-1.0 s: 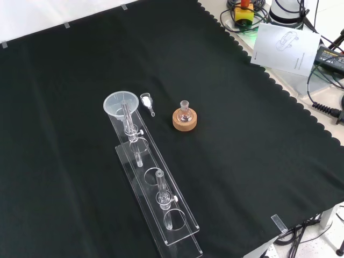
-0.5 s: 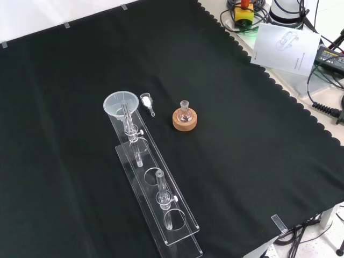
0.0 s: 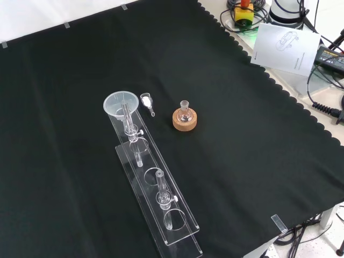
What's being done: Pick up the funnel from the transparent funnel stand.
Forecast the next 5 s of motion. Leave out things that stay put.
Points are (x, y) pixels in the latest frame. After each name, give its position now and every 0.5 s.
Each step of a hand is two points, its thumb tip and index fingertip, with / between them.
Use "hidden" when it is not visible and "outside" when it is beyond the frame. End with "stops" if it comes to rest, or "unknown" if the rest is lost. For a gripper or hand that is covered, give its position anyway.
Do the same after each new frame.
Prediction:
five-fingered robot hand: outside outside (147, 6)/(111, 1) (145, 27)/(104, 23) (143, 57)/(97, 54) (144, 82)/(92, 83) (146, 95)/(94, 98) (149, 105)/(95, 108) (148, 107)/(95, 111) (148, 109)/(95, 114) (147, 112)/(94, 118)

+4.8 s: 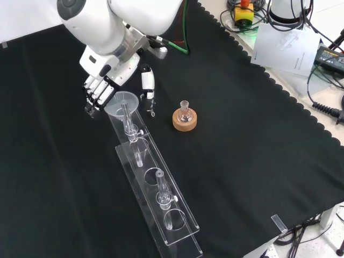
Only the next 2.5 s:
translucent plastic funnel: (121, 106) (121, 106) (124, 106) (121, 92) (121, 70) (132, 46)
five-fingered robot hand: (148, 110)/(95, 116) (146, 114)/(93, 121) (144, 114)/(98, 121) (143, 102)/(96, 107) (143, 82)/(91, 83) (155, 59)/(103, 56)

